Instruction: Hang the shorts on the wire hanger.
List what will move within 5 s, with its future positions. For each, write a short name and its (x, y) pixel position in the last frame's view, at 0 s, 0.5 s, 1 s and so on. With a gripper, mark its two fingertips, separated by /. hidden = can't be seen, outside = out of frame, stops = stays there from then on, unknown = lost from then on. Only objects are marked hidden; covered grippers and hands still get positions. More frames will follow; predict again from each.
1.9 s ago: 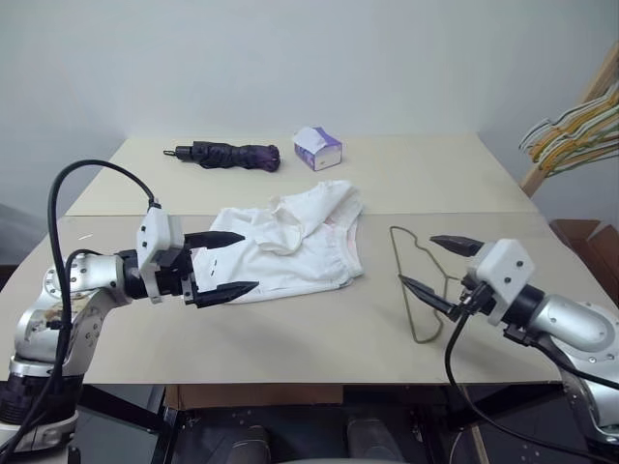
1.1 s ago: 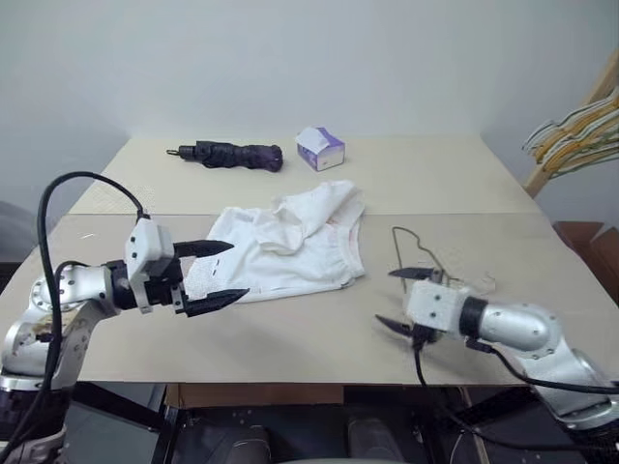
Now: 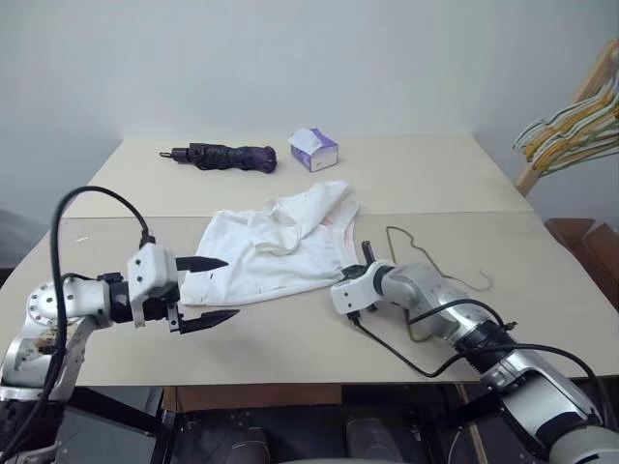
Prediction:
white shorts: (277, 247) (276, 250) (277, 250) (280, 239) (282, 205) (259, 145) (255, 196) (252, 279) (247, 309) (252, 316) (252, 318)
green wire hanger: (424, 280) (419, 280) (414, 278) (406, 277) (398, 275) (402, 275) (396, 274) (394, 274) (398, 274) (406, 276) (407, 276)
left gripper: (228, 264)/(240, 310) (208, 281)/(213, 305) (209, 283)/(210, 292) (221, 250)/(221, 255) (233, 173)/(233, 179) (164, 87)/(165, 93) (169, 200)/(170, 206) (185, 359)/(185, 366) (169, 400)/(162, 417) (181, 309)/(167, 355) (218, 262)/(212, 310)
right gripper: (341, 271)/(342, 281) (339, 262)/(341, 271) (338, 258)/(340, 266) (333, 225)/(335, 232) (325, 136)/(326, 143) (331, 97)/(332, 105) (333, 186)/(334, 193) (341, 281)/(344, 288) (341, 317)/(348, 332) (374, 291)/(374, 333) (395, 293)/(392, 324)

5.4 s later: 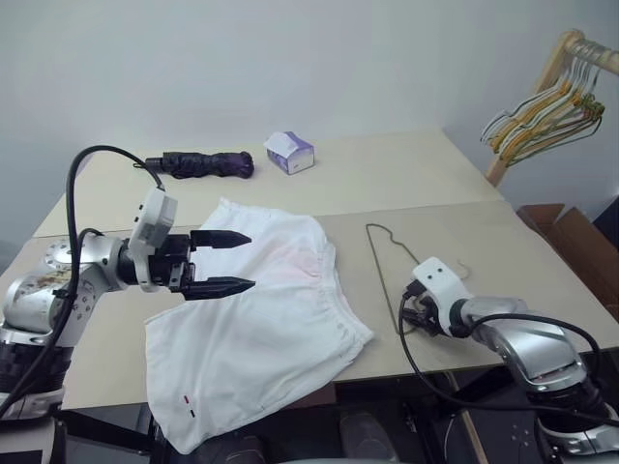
white shorts: (251, 318) (250, 319) (248, 320) (243, 326) (236, 332) (234, 333) (235, 332) (239, 328) (246, 323) (253, 318) (254, 317)
green wire hanger: (405, 276) (414, 237) (415, 187) (358, 214) (339, 225) (329, 222) (318, 219) (305, 222) (310, 230) (315, 238) (319, 246)
left gripper: (251, 240)/(255, 283) (256, 230)/(262, 273) (257, 217)/(264, 257) (268, 207)/(274, 243) (281, 235)/(280, 272) (276, 249)/(274, 275) (267, 257)/(266, 270) (255, 264)/(255, 269) (257, 266)/(257, 271) (260, 267)/(260, 272) (264, 268)/(264, 276)
right gripper: (407, 304)/(402, 318) (420, 275)/(417, 282) (438, 229)/(435, 235) (407, 224)/(408, 231) (392, 226)/(394, 232) (382, 225)/(382, 239) (371, 223)/(369, 247) (364, 226)/(360, 266) (368, 238)/(365, 270) (373, 251)/(370, 275) (375, 266)/(373, 279)

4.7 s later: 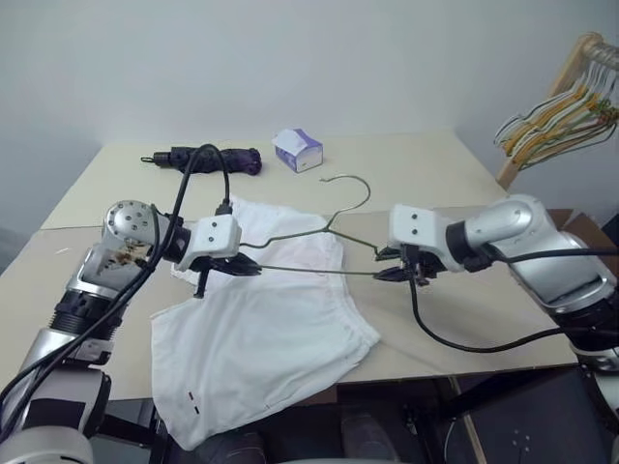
white shorts: (255, 316) (253, 318) (252, 318) (258, 316) (267, 312) (276, 308) (279, 307) (280, 306) stops
green wire hanger: (317, 242) (320, 250) (381, 261) (414, 268) (421, 277) (428, 285) (423, 290) (409, 280) (398, 277) (389, 262) (396, 236)
left gripper: (261, 268)/(261, 273) (266, 268)/(265, 278) (243, 221)/(250, 256) (241, 224)/(246, 266) (242, 231)/(246, 274) (244, 239)/(247, 282) (243, 243)/(248, 286) (244, 239)/(249, 283) (244, 241)/(249, 285) (243, 241)/(250, 286) (246, 233)/(252, 278)
right gripper: (375, 256)/(372, 276) (375, 273)/(374, 281) (409, 312)/(408, 316) (421, 332)/(421, 336) (426, 340)/(427, 343) (431, 347)/(432, 351) (431, 358)/(432, 362) (423, 339)/(424, 343) (417, 336)/(419, 340) (407, 317)/(409, 321) (412, 288)/(414, 292)

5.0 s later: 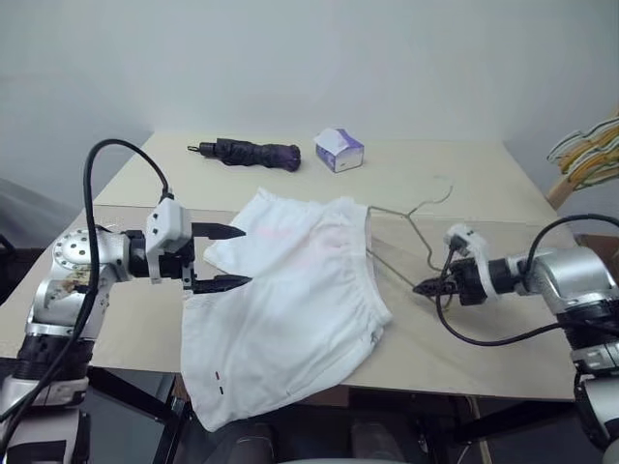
white shorts: (283, 303) (268, 300) (257, 308) (246, 316) (237, 322) (238, 320) (237, 319) (235, 319) (237, 319) (256, 324) (275, 321)
green wire hanger: (396, 236) (355, 198) (335, 210) (315, 222) (299, 232) (297, 219) (290, 206) (290, 196) (291, 196) (278, 223) (277, 246)
left gripper: (246, 233)/(252, 278) (242, 184)/(251, 230) (246, 209)/(251, 244) (250, 235)/(251, 258) (251, 258)/(250, 266) (249, 250)/(248, 256) (244, 244)/(244, 248) (245, 241)/(245, 246) (246, 241)/(246, 246) (237, 260)/(236, 265) (232, 276)/(231, 280)
right gripper: (412, 288)/(414, 292) (393, 246)/(395, 249) (381, 255)/(382, 259) (369, 265)/(369, 269) (359, 273)/(358, 277) (407, 250)/(393, 272) (454, 248)/(428, 281) (360, 294)/(336, 313) (315, 310)/(311, 314) (342, 283)/(342, 288) (368, 280)/(368, 285)

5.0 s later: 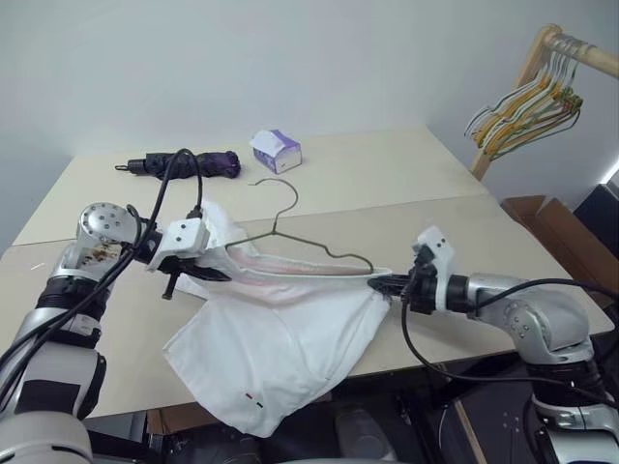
white shorts: (275, 321) (280, 321) (285, 309) (298, 307) (298, 307) (300, 309) (317, 311) (422, 271) (482, 262) (518, 263) (536, 272)
green wire hanger: (277, 246) (278, 263) (290, 246) (302, 238) (305, 238) (313, 234) (365, 237) (512, 215) hidden hidden hidden
left gripper: (232, 276)/(231, 280) (226, 277)/(225, 282) (246, 266)/(245, 271) (256, 256)/(255, 261) (259, 255)/(258, 260) (266, 254)/(265, 259) (263, 191)/(267, 234) (294, 143)/(311, 181) (300, 142)/(319, 180) (298, 145)/(316, 186) (297, 148)/(315, 191)
right gripper: (368, 280)/(368, 285) (369, 276)/(370, 280) (377, 258)/(358, 289) (382, 227)/(366, 257) (366, 246)/(352, 270) (360, 260)/(357, 266) (396, 288)/(394, 293) (489, 256)/(489, 263) (546, 243)/(545, 250) (572, 236)/(571, 242) (578, 221)/(576, 226)

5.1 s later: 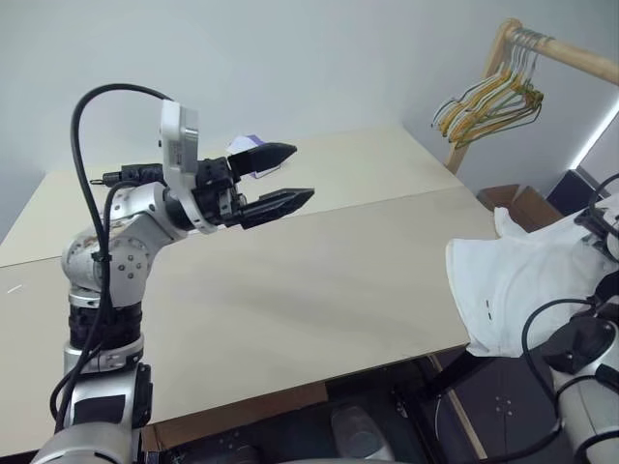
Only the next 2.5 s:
white shorts: (537, 275) (537, 278) (540, 287) (551, 303) (563, 322) (582, 339)
left gripper: (297, 148)/(315, 191) (301, 148)/(317, 192) (304, 161)/(320, 205) (283, 187)/(301, 230) (257, 219)/(277, 261) (240, 238)/(262, 278)
right gripper: (576, 217)/(574, 221) (582, 186)/(583, 222) (609, 179)/(595, 224) (529, 187)/(514, 230) (429, 197)/(412, 237) (369, 205)/(352, 244)

